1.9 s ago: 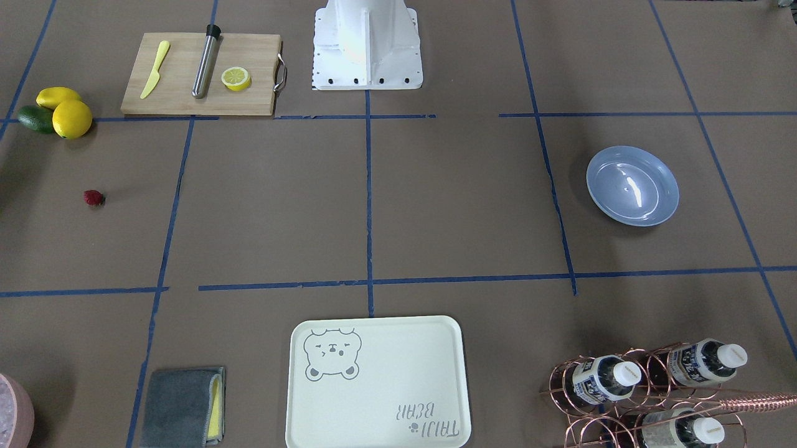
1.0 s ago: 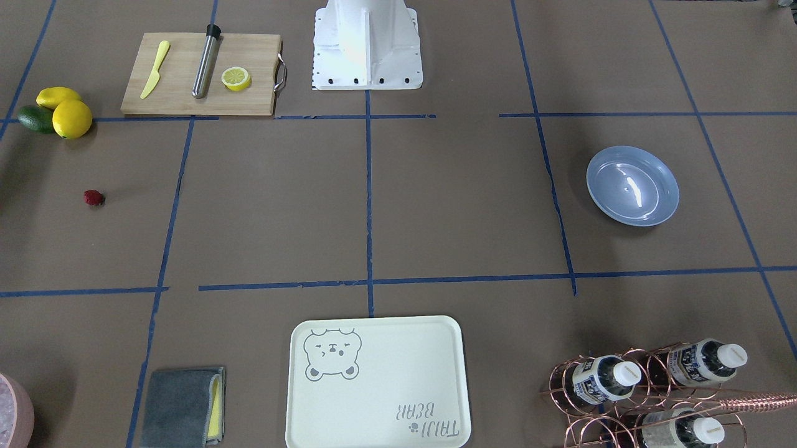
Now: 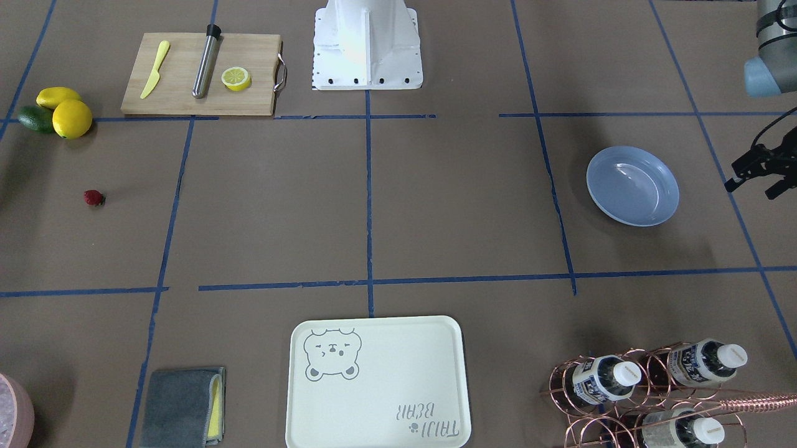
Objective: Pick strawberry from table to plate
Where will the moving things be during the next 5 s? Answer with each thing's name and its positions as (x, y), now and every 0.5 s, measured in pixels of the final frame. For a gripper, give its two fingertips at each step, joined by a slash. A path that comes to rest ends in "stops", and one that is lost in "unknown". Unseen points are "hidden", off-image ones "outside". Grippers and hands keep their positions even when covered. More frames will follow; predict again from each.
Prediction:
blue plate: (633, 185) (633, 185) (632, 185) (632, 185) (614, 191) (578, 201) (538, 207) (475, 198) (413, 189) (366, 182) (366, 183)
robot's left gripper: (765, 196)/(727, 189) (708, 185)/(676, 181) (681, 186)/(656, 184) (670, 187)/(664, 186) (666, 185)/(665, 185) (640, 178)/(639, 178) (577, 201)/(575, 202) (460, 191)/(459, 191) (417, 171)/(416, 172) (413, 167)/(408, 168) (449, 166)/(413, 170)
robot's right gripper: outside outside outside outside outside outside outside outside (36, 196)/outside (56, 196)/(8, 199) (72, 197)/(23, 200)

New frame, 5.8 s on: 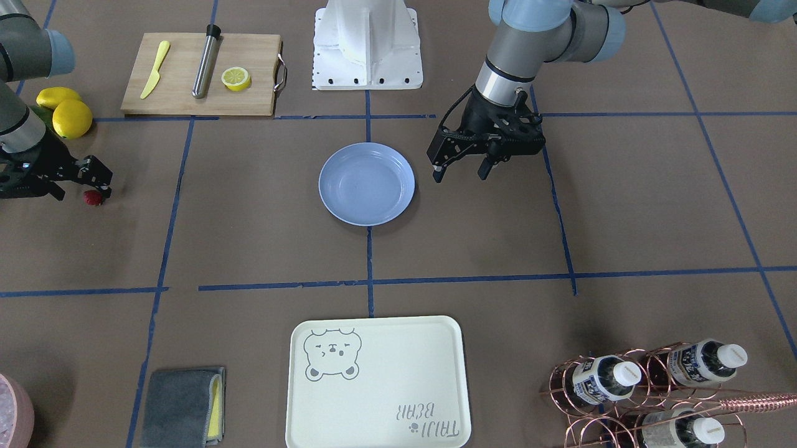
red strawberry: (93, 198) (94, 196) (96, 195) (135, 196) (192, 198) (287, 180) (346, 172) (360, 179) (373, 186) stops
robot's left gripper: (479, 177)/(438, 179) (481, 179)/(440, 181) (483, 179)/(441, 182) (489, 183)/(447, 185) (530, 196)/(484, 195) (606, 209)/(557, 205) (690, 216)/(637, 209) (713, 219)/(659, 211) (726, 222)/(671, 214) (755, 225)/(697, 217) outside/(771, 209)
robot's right gripper: (108, 197)/(63, 199) (111, 198)/(75, 200) (107, 199)/(92, 200) (126, 195)/(110, 197) (201, 201)/(184, 203) (312, 175)/(296, 176) (367, 176)/(352, 176) (378, 185)/(363, 184) (383, 188)/(363, 188) (387, 186)/(344, 185) (307, 171)/(257, 172)

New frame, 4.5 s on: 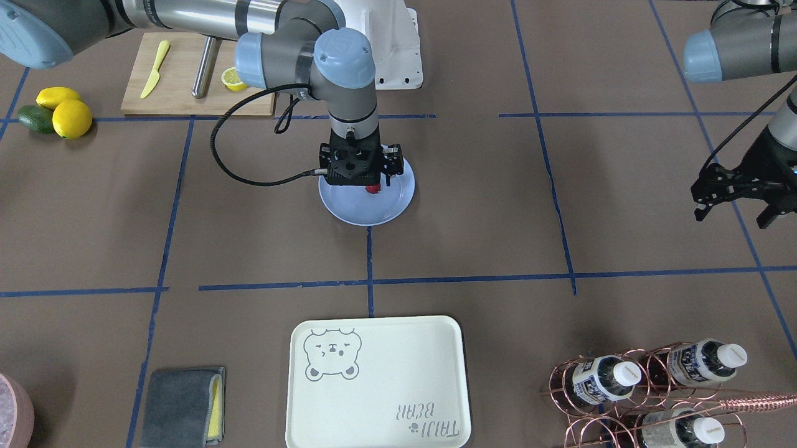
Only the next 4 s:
robot's left gripper: (757, 225)/(699, 217) outside/(772, 208) outside outside outside outside outside stops
robot's right gripper: (386, 185)/(343, 185) (303, 171)/(253, 173) (145, 181)/(87, 190) outside outside outside stops

